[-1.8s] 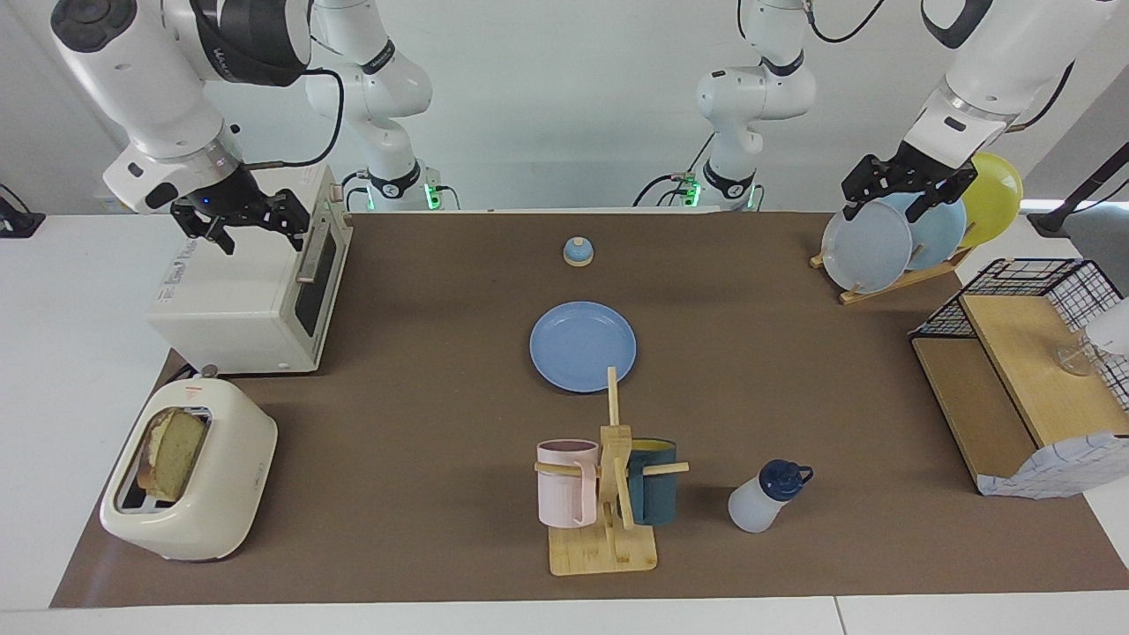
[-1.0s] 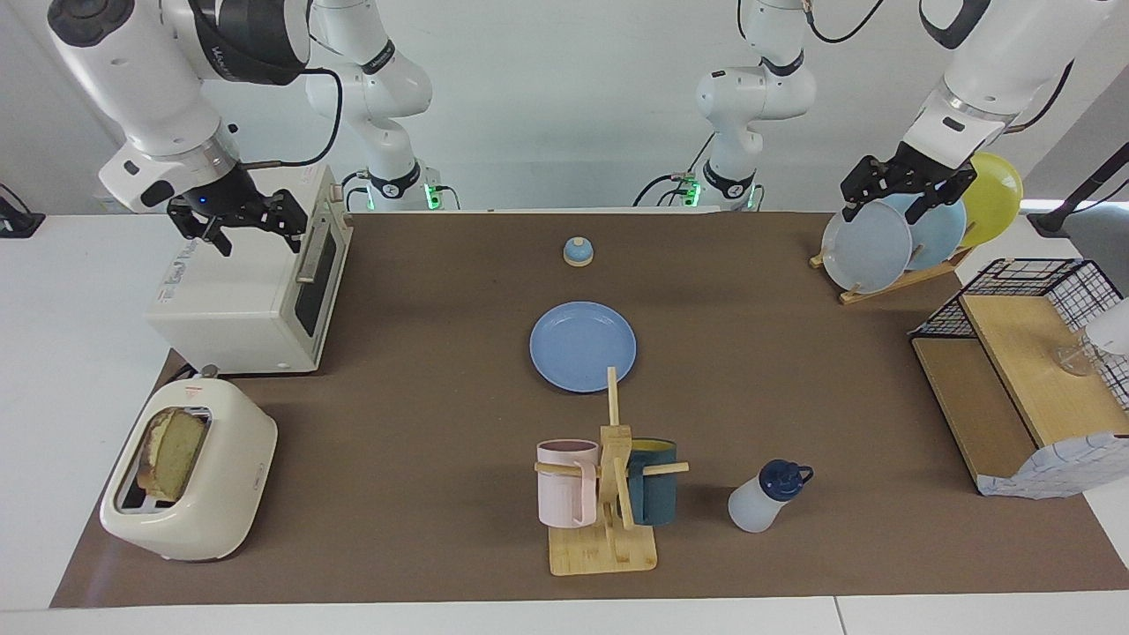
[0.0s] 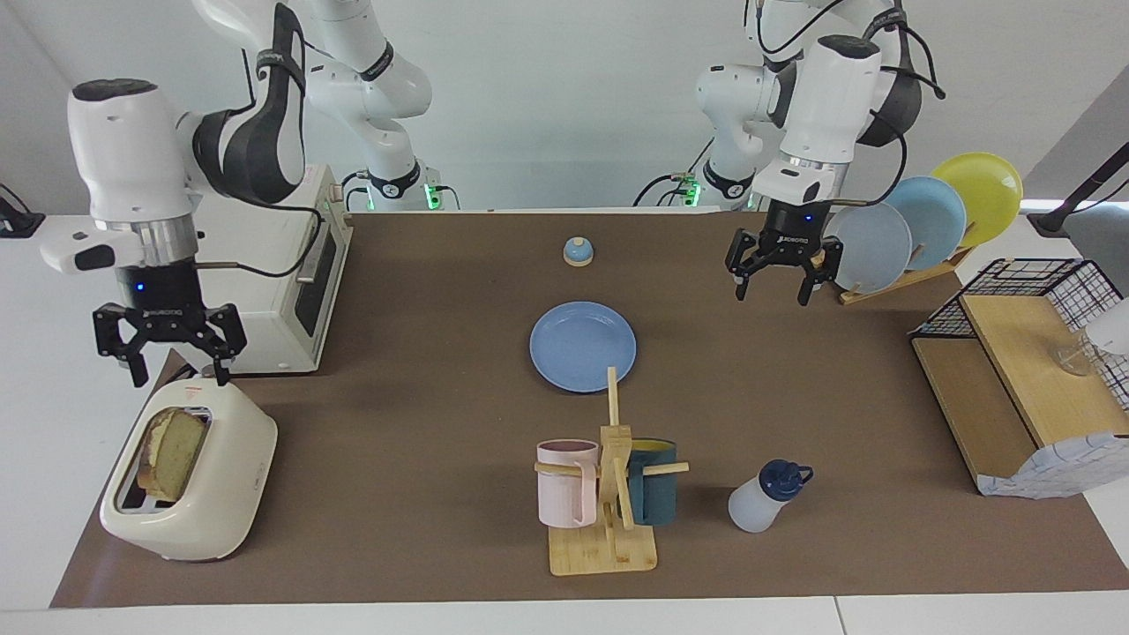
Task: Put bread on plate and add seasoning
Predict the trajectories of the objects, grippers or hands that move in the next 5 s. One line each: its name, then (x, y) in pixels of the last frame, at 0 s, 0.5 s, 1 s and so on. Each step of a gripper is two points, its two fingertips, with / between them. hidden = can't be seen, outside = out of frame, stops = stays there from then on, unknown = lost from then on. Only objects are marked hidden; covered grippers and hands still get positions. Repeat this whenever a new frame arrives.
slice of bread: (173, 455) (173, 455) (172, 445) (212, 417) (320, 372) (439, 345) (529, 327) (595, 319) (597, 332) (585, 337) (578, 339)
robot's left gripper: (740, 314)/(798, 317) (704, 383)/(755, 381) (706, 438)/(756, 434) (721, 465)/(772, 459) (732, 483)/(785, 477) (735, 494)/(788, 487) (739, 498)/(792, 491) (740, 501)/(793, 494) (741, 503)/(794, 496) (740, 503)/(793, 496) (749, 508)/(779, 504)
robot's right gripper: (153, 412)/(226, 411) (143, 436)/(210, 435) (168, 435)/(179, 435) (162, 401)/(168, 400) (295, 353)/(302, 351) (461, 323)/(466, 321) (543, 305)/(548, 304) (596, 307)/(600, 306) (589, 319)/(593, 318) (572, 322)/(575, 321) (557, 324)/(567, 322)

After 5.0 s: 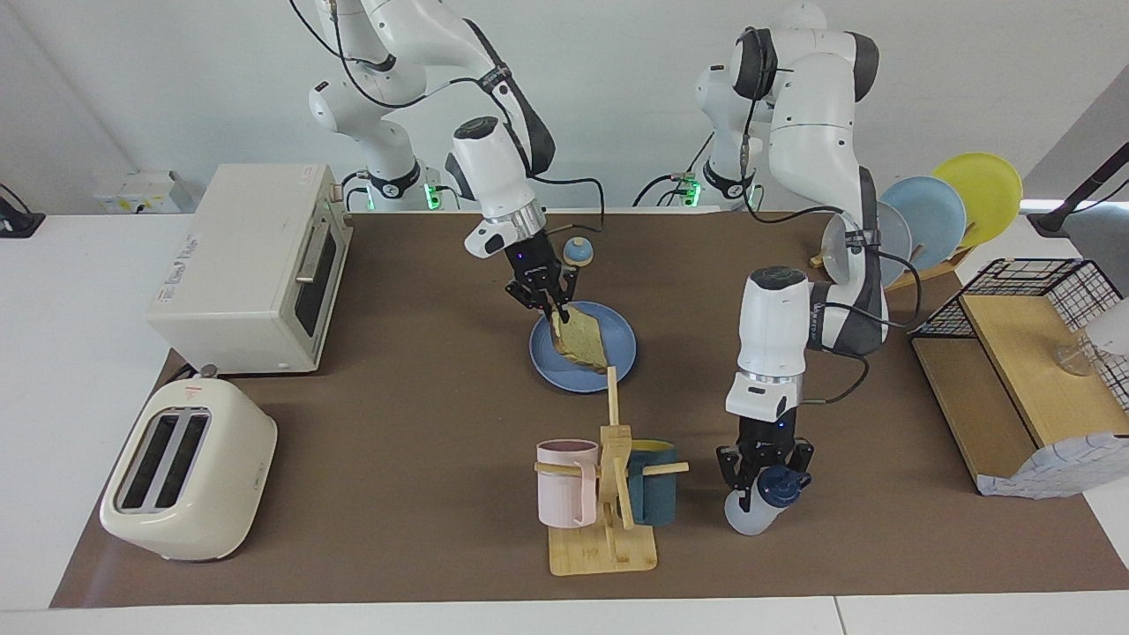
seasoning bottle with blue cap: (760, 501) (788, 498) (775, 454) (711, 376) (670, 328) (677, 282) (695, 249) (689, 246) stops
robot's left gripper: (749, 508)/(779, 504) (778, 515)/(807, 510) (779, 465)/(806, 464) (678, 359)/(702, 363) (648, 311)/(669, 319) (697, 259)/(714, 273) (690, 245)/(702, 262) (682, 241)/(692, 259) stops
robot's right gripper: (558, 324)/(567, 322) (525, 325)/(569, 320) (525, 295)/(578, 284) (560, 248)/(610, 234) (553, 233)/(600, 221) (563, 235)/(604, 228) (584, 234)/(620, 227) (639, 218)/(665, 212) stops

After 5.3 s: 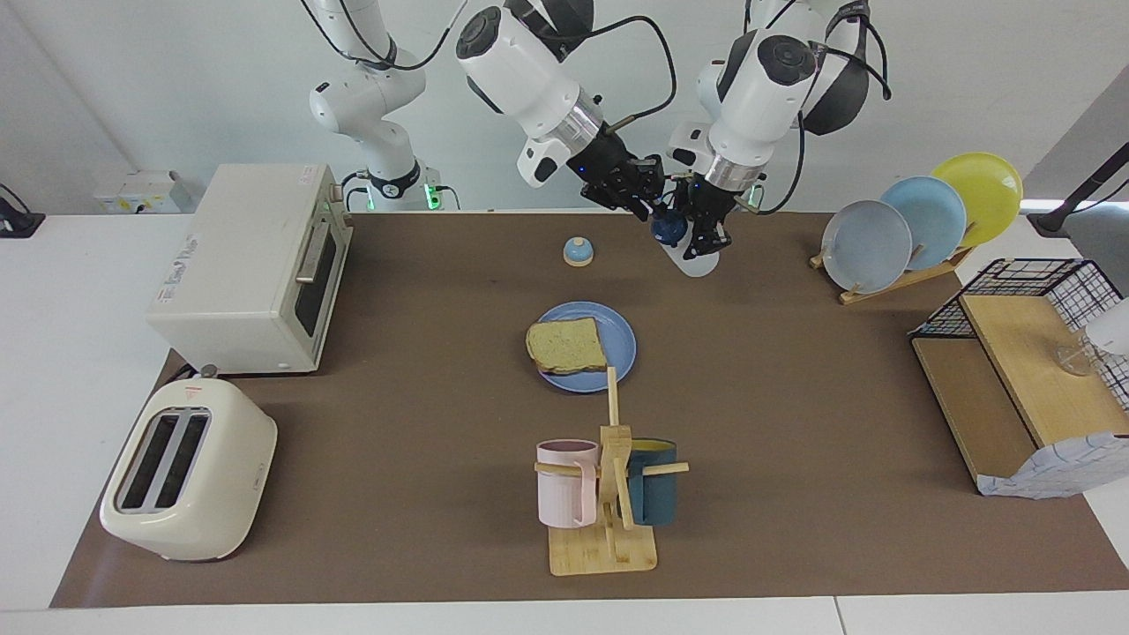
seasoning bottle with blue cap: (684, 243) (684, 242) (684, 242) (683, 241) (683, 241) (699, 246) (719, 256) (688, 267) (656, 273) (655, 273) (650, 283)
robot's left gripper: (679, 240)/(689, 257) (680, 239)/(690, 256) (680, 238)/(690, 255) (679, 238)/(689, 255) (676, 235)/(686, 253) (700, 244)/(710, 260) (717, 253)/(728, 268) (682, 266)/(688, 281) (653, 273)/(657, 287) (663, 266)/(668, 281) (653, 289)/(656, 303)
robot's right gripper: (653, 217)/(661, 215) (652, 218)/(659, 217) (652, 220)/(658, 220) (648, 225)/(653, 225) (639, 229)/(652, 229) (613, 226)/(653, 224) (476, 262)/(527, 253) (337, 254)/(402, 252) (270, 267)/(336, 265) (258, 258)/(324, 256) (260, 260)/(325, 258)

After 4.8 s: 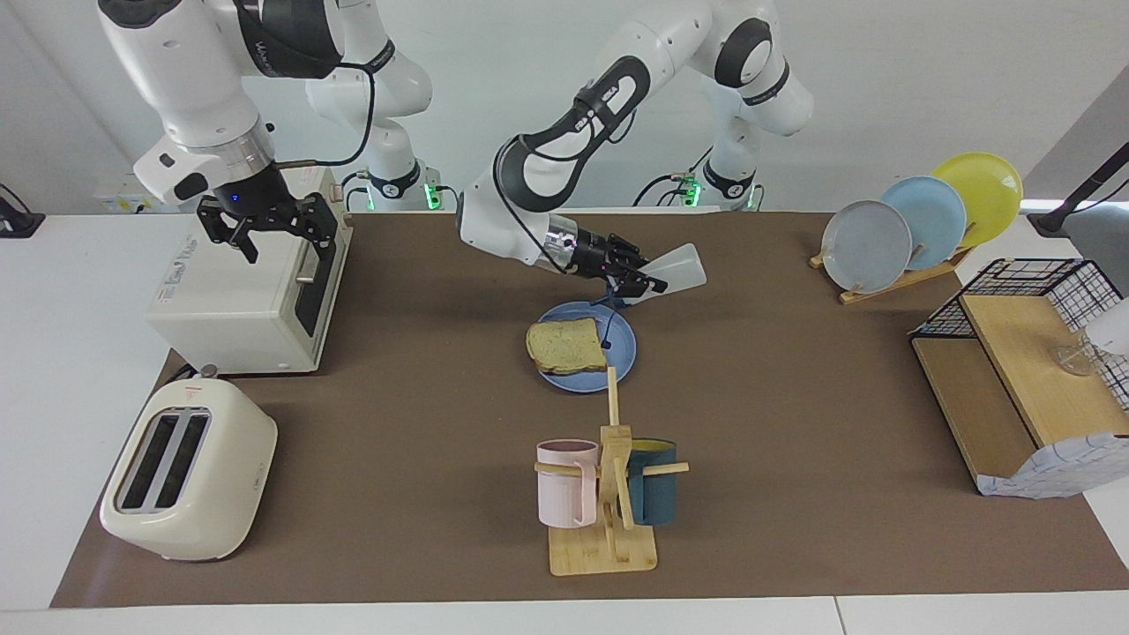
seasoning bottle with blue cap: (660, 277) (639, 289) (646, 305) (645, 309) (631, 303) (646, 317) (660, 316) (656, 296) (742, 342) (780, 397) (775, 430)
robot's left gripper: (659, 283)/(663, 298) (642, 289)/(642, 302) (632, 295)/(629, 308) (659, 314)/(657, 328) (625, 296)/(620, 308) (659, 321)/(657, 335) (645, 316)/(641, 330) (682, 295)/(689, 306) (754, 336)/(779, 345) (779, 405)/(807, 409) (767, 440)/(794, 443)

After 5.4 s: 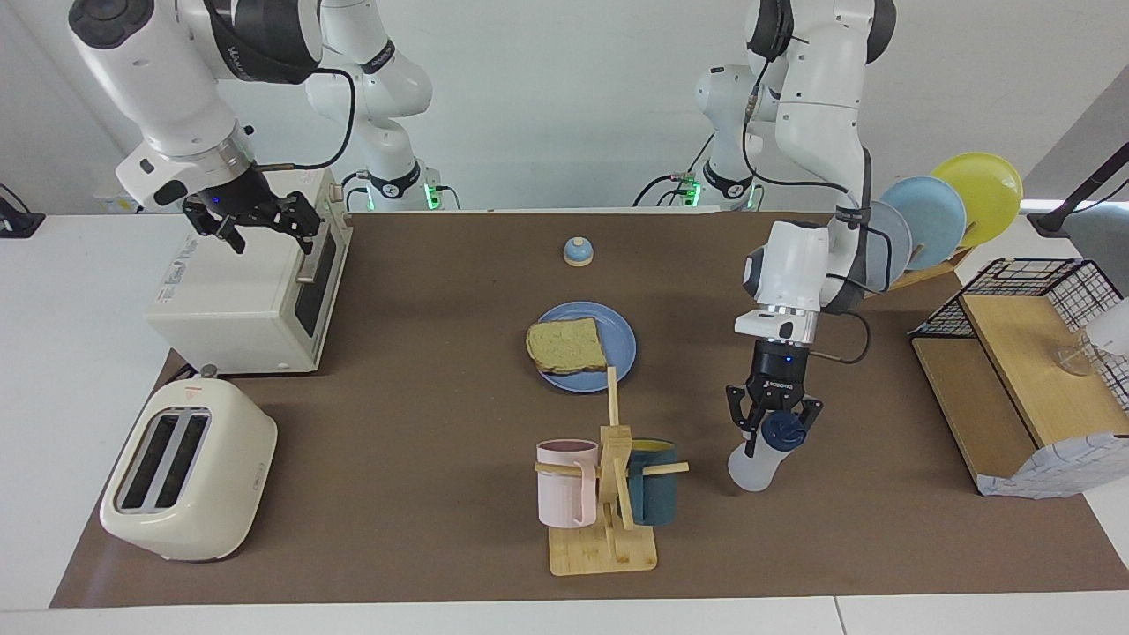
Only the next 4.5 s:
robot's left gripper: (755, 455)/(781, 459) (750, 464)/(771, 468) (739, 460)/(780, 467) (738, 452)/(793, 461) (708, 380)/(761, 390) (697, 289)/(757, 297) (824, 227)/(891, 232) (876, 214)/(945, 222) (878, 210)/(944, 210) (863, 199)/(921, 199)

